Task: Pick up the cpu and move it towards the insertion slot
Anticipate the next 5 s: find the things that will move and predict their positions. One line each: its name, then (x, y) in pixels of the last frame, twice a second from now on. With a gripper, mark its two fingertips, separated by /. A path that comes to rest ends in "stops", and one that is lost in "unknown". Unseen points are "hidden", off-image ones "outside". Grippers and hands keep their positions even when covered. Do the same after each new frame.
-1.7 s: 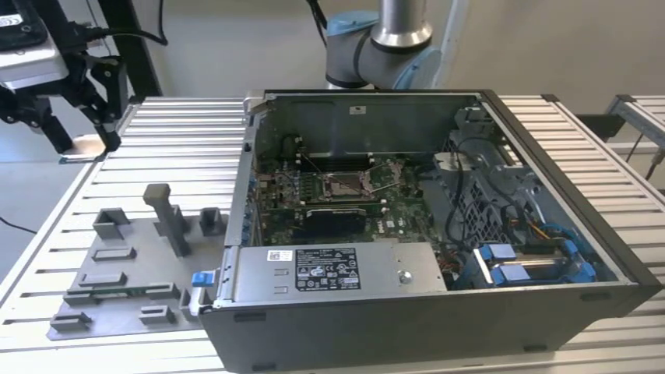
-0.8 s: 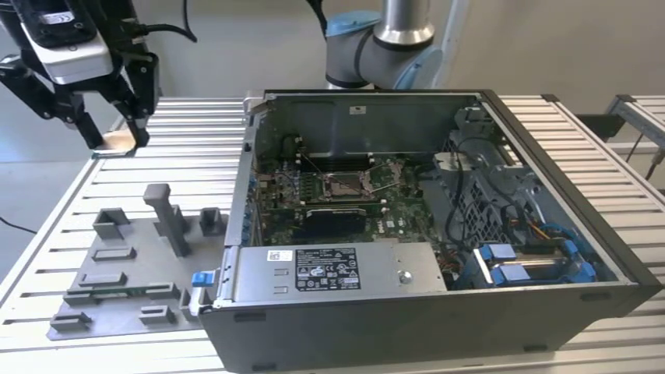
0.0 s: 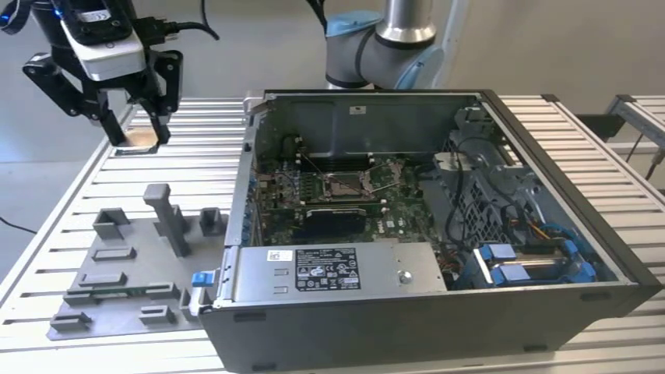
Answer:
square silver CPU: (139, 140) (151, 139) (162, 137) (173, 136) (185, 135) (197, 133) (209, 131) (217, 129) (233, 128) (251, 127) (270, 126)
gripper: (143, 141)/(143, 141) (156, 139)/(156, 139) (168, 138)/(168, 138) (179, 137)/(179, 137) (191, 135)/(191, 135) (202, 134)/(202, 134) (213, 132)/(213, 132) (224, 131)/(224, 131) (237, 130)/(237, 130) (255, 130)/(255, 130) (274, 130)/(274, 130)

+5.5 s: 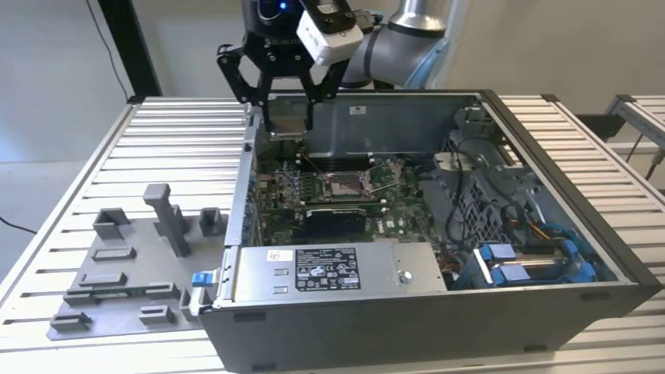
square silver CPU: (288, 126) (306, 125) (325, 124) (344, 124) (359, 123) (370, 123) (370, 123) (369, 122) (368, 121) (367, 119) (366, 116)
gripper: (291, 130)/(291, 130) (309, 130)/(309, 130) (327, 130)/(327, 130) (344, 130)/(344, 130) (361, 129)/(361, 129) (370, 129)/(370, 129) (371, 129)/(371, 129) (370, 127)/(370, 127) stops

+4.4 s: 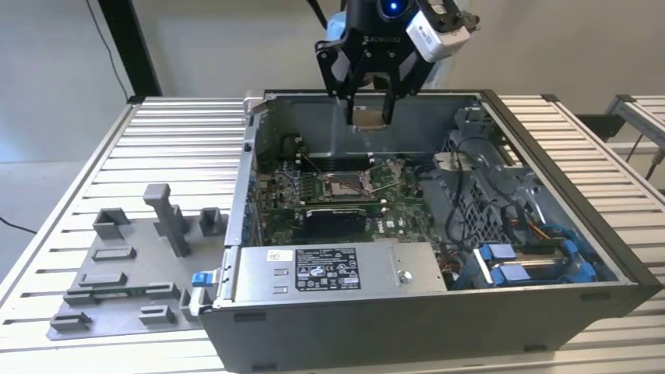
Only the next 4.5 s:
square silver CPU: (368, 119) (366, 116) (364, 113) (362, 110) (361, 107) (358, 102) (356, 98) (355, 96) stops
gripper: (369, 125)/(369, 125) (368, 124)/(368, 124) (367, 121)/(367, 121) (365, 117)/(365, 117) (362, 112)/(362, 112) (359, 108)/(359, 108) (357, 103)/(357, 103) (356, 100)/(356, 100) stops

